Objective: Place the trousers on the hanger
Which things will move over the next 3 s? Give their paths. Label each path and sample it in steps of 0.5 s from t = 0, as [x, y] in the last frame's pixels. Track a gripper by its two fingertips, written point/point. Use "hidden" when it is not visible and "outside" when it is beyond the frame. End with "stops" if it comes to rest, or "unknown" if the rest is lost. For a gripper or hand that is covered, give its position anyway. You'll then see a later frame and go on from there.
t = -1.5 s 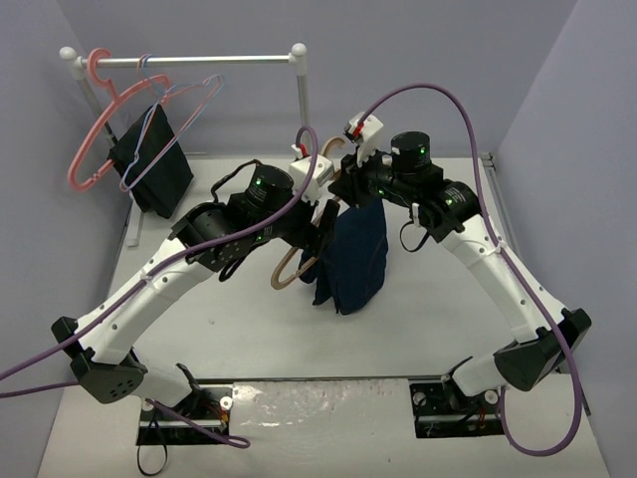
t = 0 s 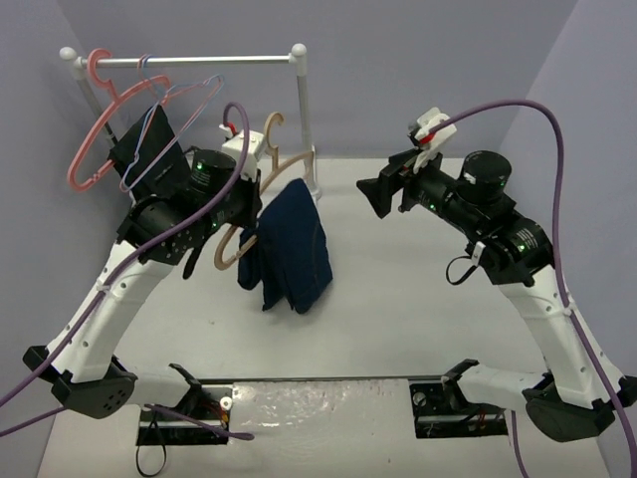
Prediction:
navy blue trousers: [289, 247] [265, 197] [260, 174] [264, 176] [263, 168] stops
beige hanger: [264, 196] [237, 149] [247, 125] stops
left gripper: [261, 185]/[254, 184] [234, 144]/[227, 143] [245, 119]/[238, 118] [244, 121]/[237, 119] [251, 106]/[223, 108] [201, 187]/[171, 192] [150, 268]/[118, 276]
right gripper: [358, 183]/[385, 159] [373, 200]/[397, 181] [384, 213]/[406, 200] [395, 222]/[417, 211] [396, 223]/[417, 212] [421, 232]/[441, 227] [445, 241]/[465, 242]

